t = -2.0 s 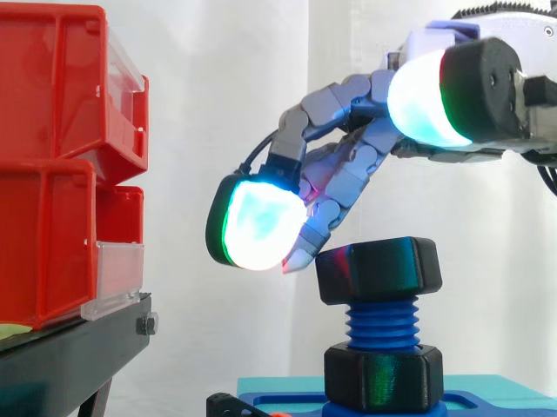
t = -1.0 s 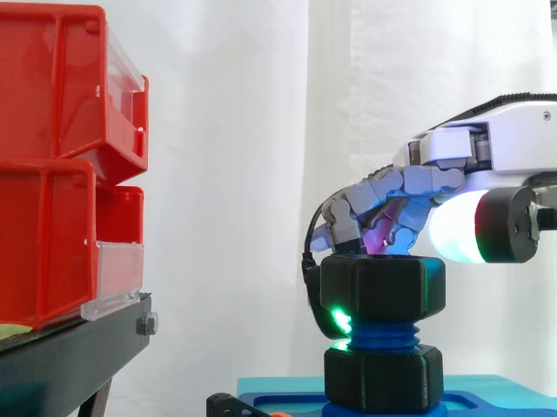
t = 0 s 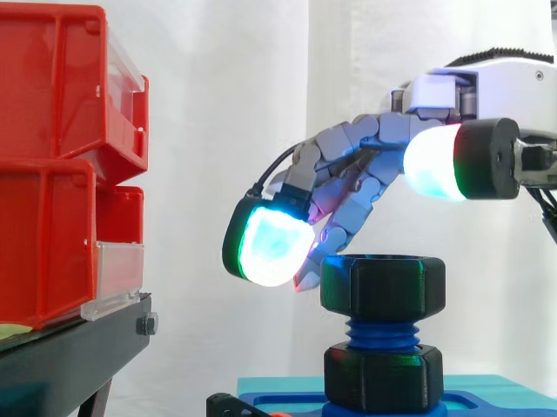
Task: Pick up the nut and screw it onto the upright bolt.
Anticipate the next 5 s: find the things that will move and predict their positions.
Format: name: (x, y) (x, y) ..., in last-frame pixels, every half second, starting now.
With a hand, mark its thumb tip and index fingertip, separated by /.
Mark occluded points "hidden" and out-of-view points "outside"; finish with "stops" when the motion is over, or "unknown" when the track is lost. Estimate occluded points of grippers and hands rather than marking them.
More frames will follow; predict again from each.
robot hand with glowing fingertips: (406, 165)/(289, 273) (422, 180)/(314, 296) (421, 202)/(346, 299) (412, 183)/(367, 278) (403, 153)/(330, 267) (400, 140)/(312, 266) (417, 196)/(368, 300) (434, 252)/(423, 334) (407, 141)/(366, 243) (398, 130)/(306, 247) (403, 156)/(306, 265)

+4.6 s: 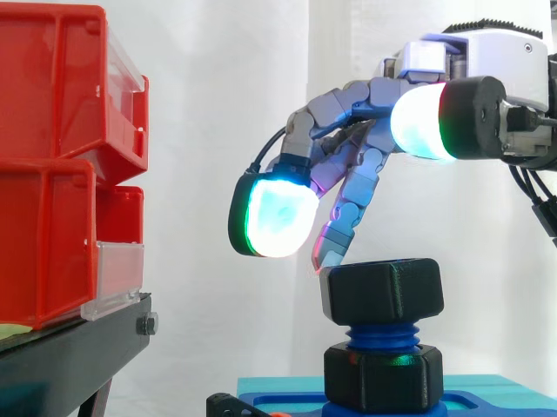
robot hand with glowing fingertips: (393, 122)/(299, 242) (406, 164)/(308, 271) (416, 199)/(317, 294) (414, 196)/(337, 284) (407, 150)/(375, 245) (399, 116)/(315, 222) (420, 146)/(313, 262) (425, 166)/(329, 271) (430, 187)/(345, 280) (429, 188)/(377, 283) (417, 156)/(336, 246)

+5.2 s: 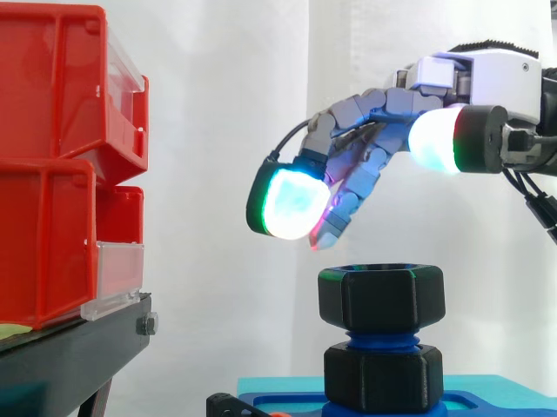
large black hex nut: (381, 299) (381, 299) (381, 299) (388, 298) (393, 298) (391, 298) (389, 299) (384, 301) stops
robot hand with glowing fingertips: (411, 141)/(312, 228) (397, 102)/(282, 202) (419, 175)/(301, 281) (424, 190)/(314, 286) (426, 203)/(327, 290) (423, 201)/(337, 287) (419, 198)/(349, 284) (403, 167)/(362, 254) (404, 141)/(337, 228) (410, 166)/(314, 257) (429, 199)/(317, 294)

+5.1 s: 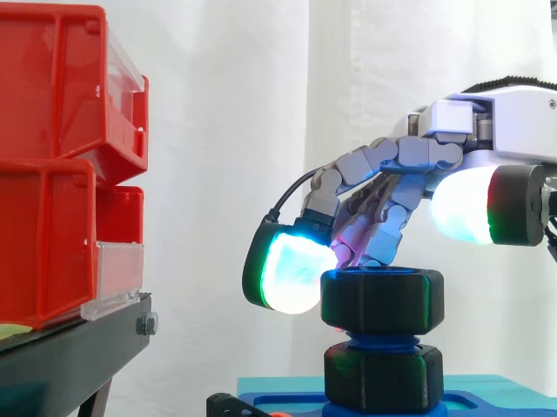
large black hex nut: (382, 301) (393, 300) (381, 302) stops
robot hand with glowing fingertips: (433, 205)/(319, 301) (434, 221)/(346, 302) (430, 235)/(390, 328) (428, 224)/(371, 314) (427, 207)/(336, 290) (427, 189)/(301, 266) (432, 194)/(303, 271) (439, 203)/(313, 283) (446, 213)/(324, 295) (440, 212)/(364, 297) (433, 228)/(399, 321)

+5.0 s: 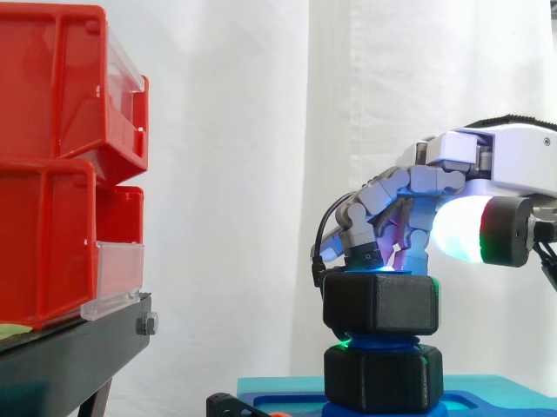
robot hand with glowing fingertips: (433, 228)/(399, 321) (432, 197)/(341, 288) (425, 206)/(336, 298) (419, 215)/(330, 307) (412, 218)/(323, 310) (400, 195)/(309, 288) (389, 173)/(296, 265) (386, 170)/(288, 268) (394, 194)/(291, 303) (399, 202)/(312, 318) (393, 214)/(343, 309)

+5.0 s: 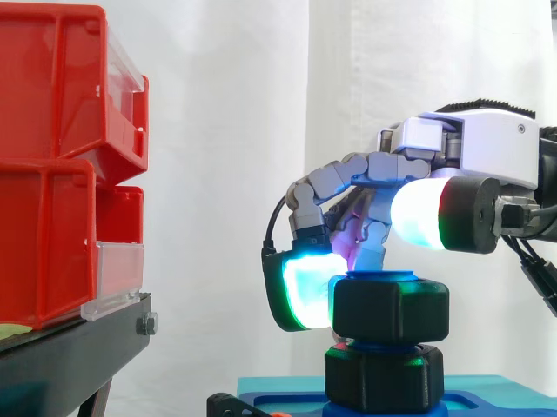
robot hand with glowing fingertips: (393, 214)/(343, 309) (395, 199)/(340, 292) (391, 173)/(315, 267) (389, 167)/(285, 267) (397, 205)/(304, 305) (399, 219)/(341, 310) (407, 226)/(366, 313) (394, 164)/(304, 248) (404, 169)/(280, 254) (420, 191)/(266, 277) (423, 207)/(274, 293)

